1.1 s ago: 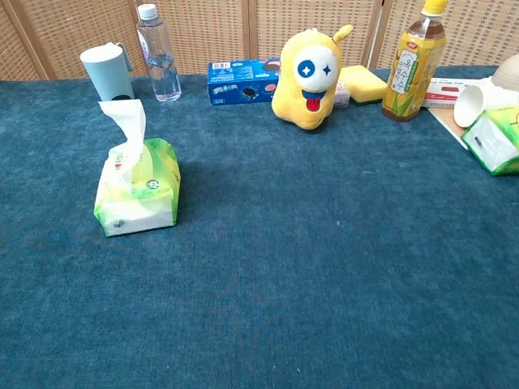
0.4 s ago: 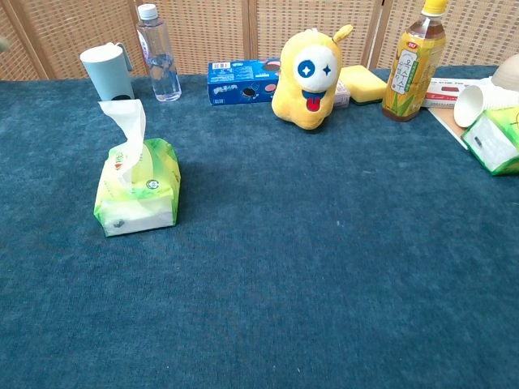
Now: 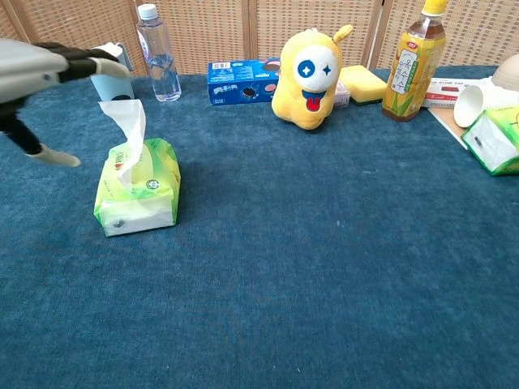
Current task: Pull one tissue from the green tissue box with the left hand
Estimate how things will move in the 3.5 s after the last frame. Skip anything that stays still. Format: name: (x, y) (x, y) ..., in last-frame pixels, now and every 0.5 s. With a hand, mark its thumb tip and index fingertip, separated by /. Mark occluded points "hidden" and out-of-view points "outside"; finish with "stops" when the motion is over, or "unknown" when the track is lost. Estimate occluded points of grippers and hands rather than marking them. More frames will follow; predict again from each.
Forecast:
white tissue: (129, 141) (135, 143) (131, 141) (107, 77) (97, 140) (103, 251) (97, 284) (84, 300)
left robot hand: (79, 162)/(128, 74) (144, 148)/(181, 96) (140, 135)/(150, 117) outside outside (102, 200)/(136, 158) (92, 171)/(161, 83) outside

